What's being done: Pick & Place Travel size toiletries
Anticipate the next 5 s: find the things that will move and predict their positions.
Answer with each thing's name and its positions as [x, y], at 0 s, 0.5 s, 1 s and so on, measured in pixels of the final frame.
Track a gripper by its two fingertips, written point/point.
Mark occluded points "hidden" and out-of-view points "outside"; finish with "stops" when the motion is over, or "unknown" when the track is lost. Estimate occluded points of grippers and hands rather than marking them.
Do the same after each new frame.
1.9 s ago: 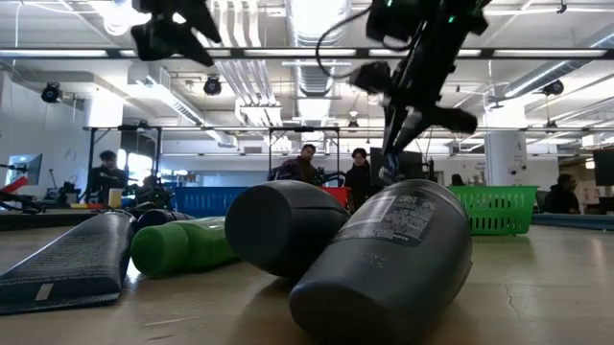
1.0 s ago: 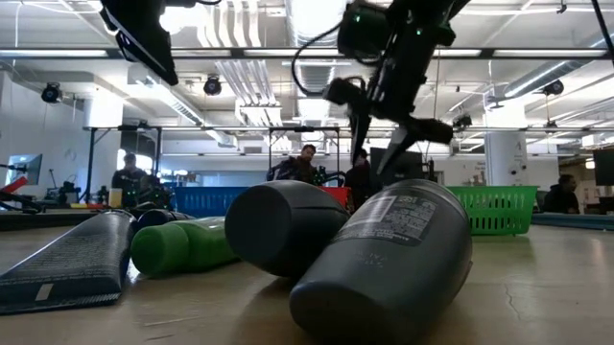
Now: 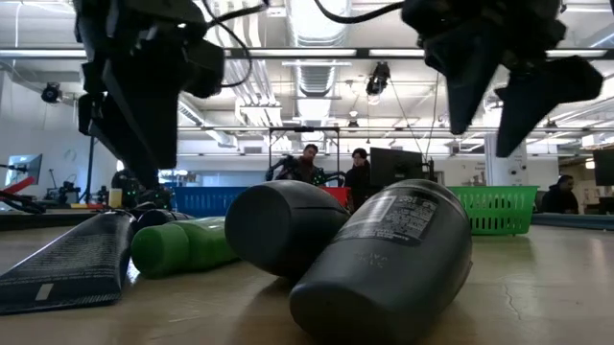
navy blue tube: [165, 223] [165, 223] [166, 223] [202, 173] [261, 90] [298, 48] [307, 46] [315, 58] [371, 124] [352, 123] [339, 112]
robot's left gripper: [156, 187]/[173, 171] [158, 238]/[187, 233] [157, 251]/[167, 253] [192, 186]/[196, 182] [251, 88]/[252, 79] [274, 75]/[276, 66] [282, 72]/[284, 63] [283, 72]/[287, 59] [227, 106]/[229, 95] [174, 103]/[174, 91] [181, 94]/[175, 77]
robot's right gripper: [462, 134]/[503, 155] [486, 139]/[527, 161] [485, 142]/[522, 163] [429, 88]/[460, 120] [335, 15]/[357, 61] [328, 18]/[350, 63] [334, 35]/[341, 49] [340, 48]/[340, 49] [392, 100]/[392, 100] [369, 102]/[369, 102] [354, 86]/[354, 86]

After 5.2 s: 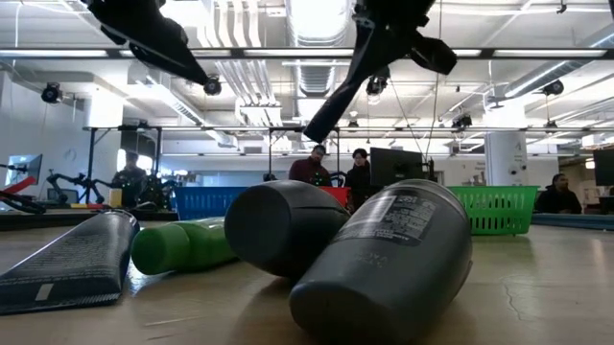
navy blue tube: [334, 108] [313, 155] [300, 184] hidden hidden hidden hidden hidden hidden hidden hidden
dark tube with white text: [75, 264] [75, 264] [75, 264] [75, 264] [75, 264] [75, 264] [75, 264] [60, 265] [45, 265] stops
robot's left gripper: [206, 78]/[196, 63] [175, 98]/[167, 82] [164, 98]/[154, 82] [147, 108]/[131, 93] [101, 158]/[98, 118] [81, 214]/[129, 181] [79, 256]/[146, 230] [71, 265]/[118, 251] [112, 242]/[129, 235] [90, 168]/outside [116, 228]/outside
robot's right gripper: [352, 86]/[352, 86] [330, 128]/[330, 128] [315, 163]/[316, 163] [312, 158]/[336, 162] [352, 111]/[388, 125] [399, 106]/[429, 118] [411, 108]/[436, 116] [416, 110]/[437, 116] [429, 125]/[448, 128] [438, 124]/[458, 129] [436, 123]/[459, 129]

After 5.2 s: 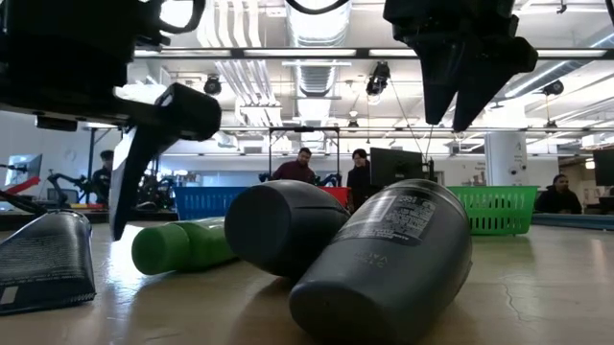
dark tube with white text: [42, 265] [45, 265] [50, 267] [106, 213] [175, 144] [234, 79] [275, 81] [296, 158] [296, 186] hidden hidden
robot's left gripper: [113, 238]/outside [94, 249]/outside [74, 259]/[3, 268] [66, 232]/[5, 236] [131, 149]/[106, 144] [217, 60]/[223, 43] [282, 72]/[293, 58] [290, 182]/[304, 174] [280, 195]/[300, 186] [288, 133]/[310, 116] [206, 134]/[235, 112]
robot's right gripper: [436, 123]/[460, 129] [437, 123]/[461, 129] [440, 124]/[461, 129] [449, 112]/[471, 122] [448, 85]/[469, 99] [449, 85]/[473, 102] [446, 49]/[467, 70] [459, 38]/[481, 60] [463, 45]/[489, 70] stops

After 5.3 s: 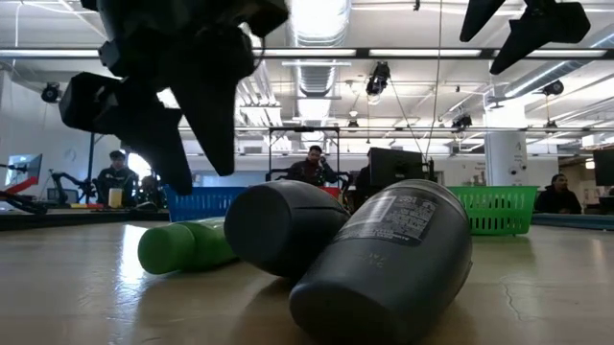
green bottle: [193, 245] [193, 245] [193, 245] [183, 244] [182, 244] [182, 244] [188, 232] [202, 202] [217, 172] [225, 169] hidden
robot's left gripper: [190, 190]/[226, 173] [181, 215]/[237, 214] [192, 233]/[254, 230] [179, 256]/[236, 259] [180, 256]/[232, 261] [191, 251]/[237, 256] [184, 258]/[216, 265] [187, 235]/[205, 235] [213, 128]/[229, 125] [223, 178]/[236, 176] [210, 189]/[235, 186]
robot's right gripper: [466, 44]/[493, 73] [481, 65]/[510, 92] [487, 68]/[514, 95] [486, 70]/[511, 93] [480, 64]/[507, 91] [477, 53]/[507, 86] [485, 45]/[499, 76] [491, 46]/[500, 74] [489, 29]/[499, 62] [488, 28]/[501, 64] [483, 31]/[500, 68]

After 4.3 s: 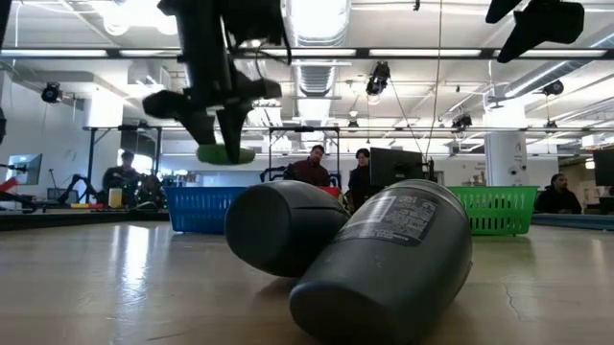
green bottle: [225, 154] [224, 183] hidden hidden hidden hidden hidden hidden hidden hidden hidden
robot's left gripper: [217, 161]/[231, 159] [212, 190]/[228, 189] [236, 163]/[264, 154] [262, 95]/[283, 58] [319, 100]/[289, 94] [291, 197]/[256, 200] [284, 242]/[255, 247] [274, 249]/[265, 251] [271, 249]/[269, 249] [275, 226]/[273, 227] [281, 176]/[280, 176]
robot's right gripper: [491, 26]/[502, 62] [484, 29]/[501, 66] [488, 31]/[503, 69] [500, 40]/[509, 72] [510, 42]/[519, 76] [513, 48]/[534, 78] [505, 55]/[529, 81] [505, 54]/[531, 83] stops

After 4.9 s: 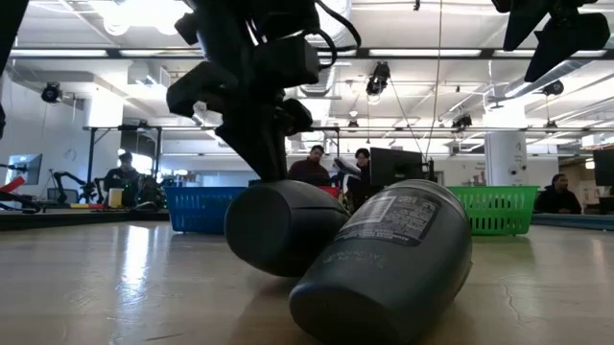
blue disposable razor: [307, 178] [308, 170] [302, 181] [300, 185] [302, 183] [305, 172] [308, 151] [310, 138] [310, 138] [323, 120] [370, 27]
robot's left gripper: [279, 184]/[278, 184] [280, 177]/[279, 177] [274, 183]/[273, 183] [273, 190]/[272, 190] [278, 184]/[277, 184] [279, 178]/[278, 178] [285, 146]/[284, 146] [287, 145]/[286, 145] [286, 146]/[285, 146] [295, 134]/[294, 134] [345, 49]/[345, 47]
robot's right gripper: [509, 53]/[529, 81] [511, 53]/[528, 80] [510, 50]/[528, 78] [483, 34]/[497, 71] [462, 14]/[470, 45] [464, 19]/[472, 48] [465, 20]/[472, 48] [466, 23]/[472, 45] [465, 20]/[468, 37] [465, 21]/[467, 34] [457, 13]/[460, 44]

